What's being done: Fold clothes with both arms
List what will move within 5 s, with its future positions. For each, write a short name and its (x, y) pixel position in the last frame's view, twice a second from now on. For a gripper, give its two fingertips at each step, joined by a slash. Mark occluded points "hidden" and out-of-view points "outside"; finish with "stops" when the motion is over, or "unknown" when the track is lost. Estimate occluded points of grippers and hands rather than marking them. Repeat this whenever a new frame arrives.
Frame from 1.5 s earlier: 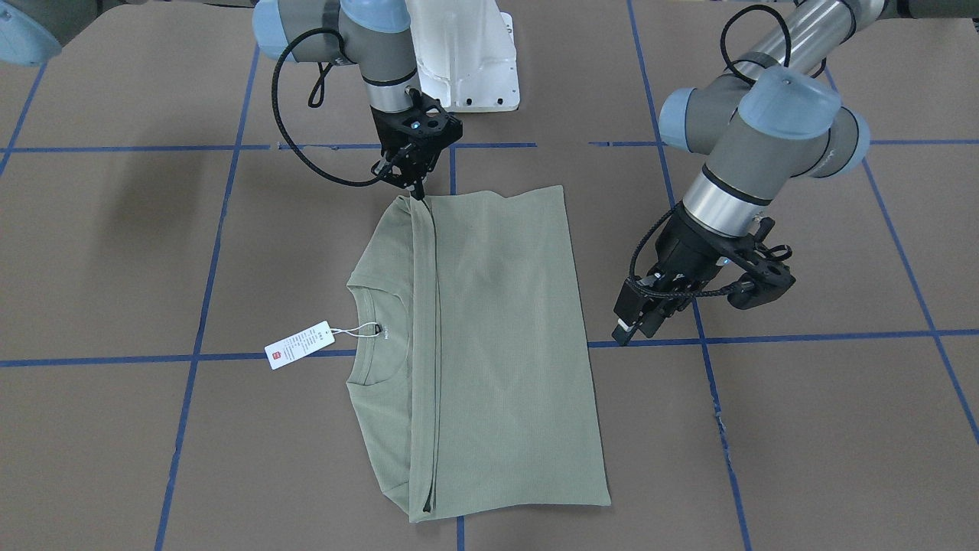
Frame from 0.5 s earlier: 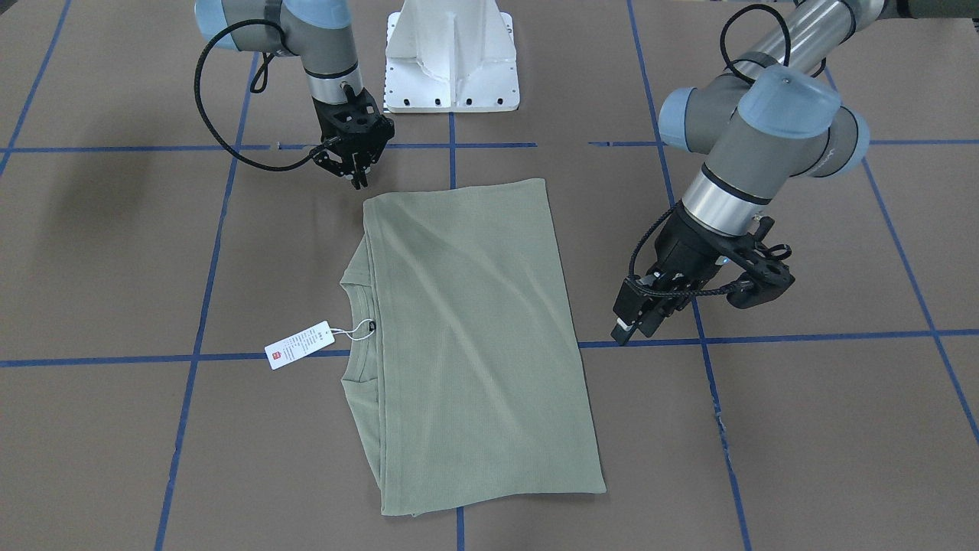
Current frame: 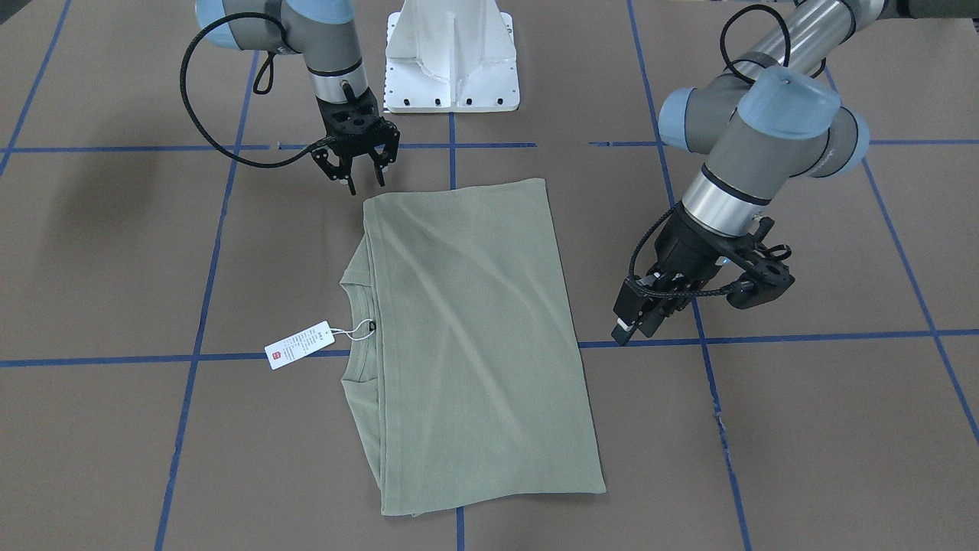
green T-shirt with white tag: (471, 347) (471, 347) (471, 347) (471, 347) (471, 347) (471, 347) (471, 347) (464, 334) (457, 320) (455, 313) (454, 312)
robot's left gripper: (642, 335)/(617, 342) (642, 335)/(617, 342) (642, 335)/(617, 342) (642, 335)/(617, 342) (642, 335)/(617, 342) (641, 334)/(616, 341) (641, 333)/(616, 341) (619, 303)/(598, 312) (574, 229)/(557, 238) (549, 186)/(533, 195) (538, 164)/(521, 173)
robot's right gripper: (382, 186)/(355, 193) (381, 197)/(357, 191) (396, 218)/(366, 200) (402, 227)/(370, 208) (402, 227)/(372, 208) (395, 221)/(383, 214) (391, 217)/(390, 216) (390, 204)/(389, 203) (381, 175)/(380, 174) stops

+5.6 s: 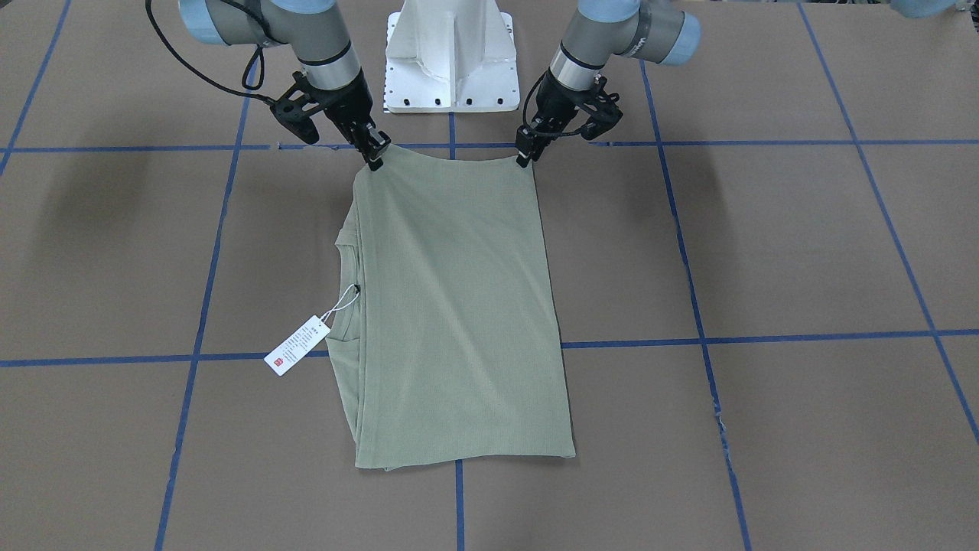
green T-shirt with white tag: (454, 311) (447, 290) (439, 269) (435, 264) (433, 278) (434, 312) stops
robot's left gripper: (531, 160)/(518, 167) (521, 159)/(521, 160) (519, 134)/(518, 134) (509, 90)/(508, 90) (516, 168)/(516, 168) (543, 270)/(542, 270) (556, 353)/(546, 357) (599, 400)/(572, 408) (622, 378)/(599, 382) (651, 369)/(628, 373) (655, 369)/(632, 372)
robot's right gripper: (377, 168)/(375, 167) (377, 168)/(376, 167) (375, 141)/(374, 140) (362, 122)/(361, 121) (351, 187)/(350, 186) (358, 286)/(356, 284) (357, 349)/(353, 346) (330, 402)/(288, 385) (342, 380)/(288, 362) (388, 319)/(372, 315) (404, 302)/(404, 302)

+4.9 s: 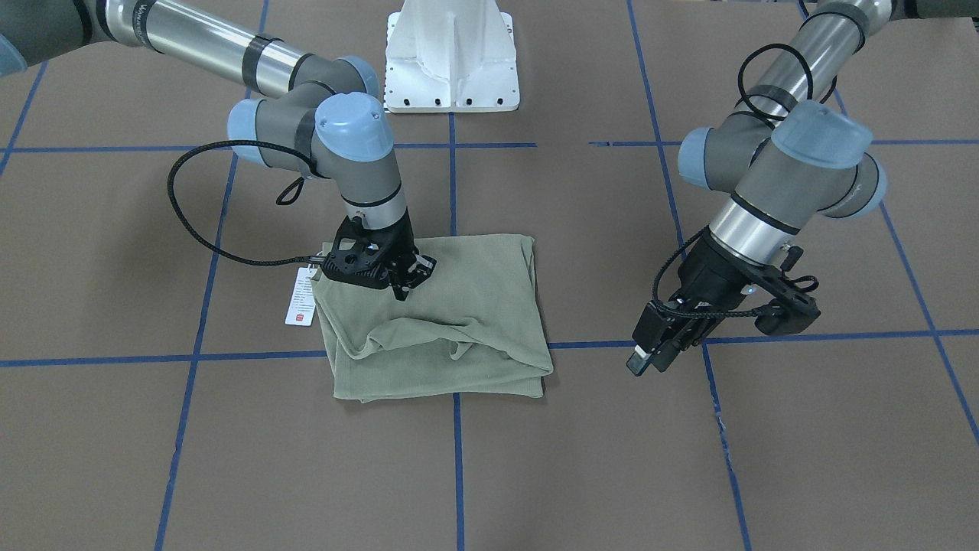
robot's left gripper: (655, 369)/(632, 372) (658, 367)/(635, 371) (664, 367)/(642, 371) (717, 361)/(692, 361) (852, 341)/(821, 335) outside/(966, 279) outside outside outside outside outside
robot's right gripper: (404, 299)/(404, 299) (394, 368)/(394, 368) (329, 449)/(329, 449) (178, 440)/(178, 440) outside outside outside outside outside outside outside

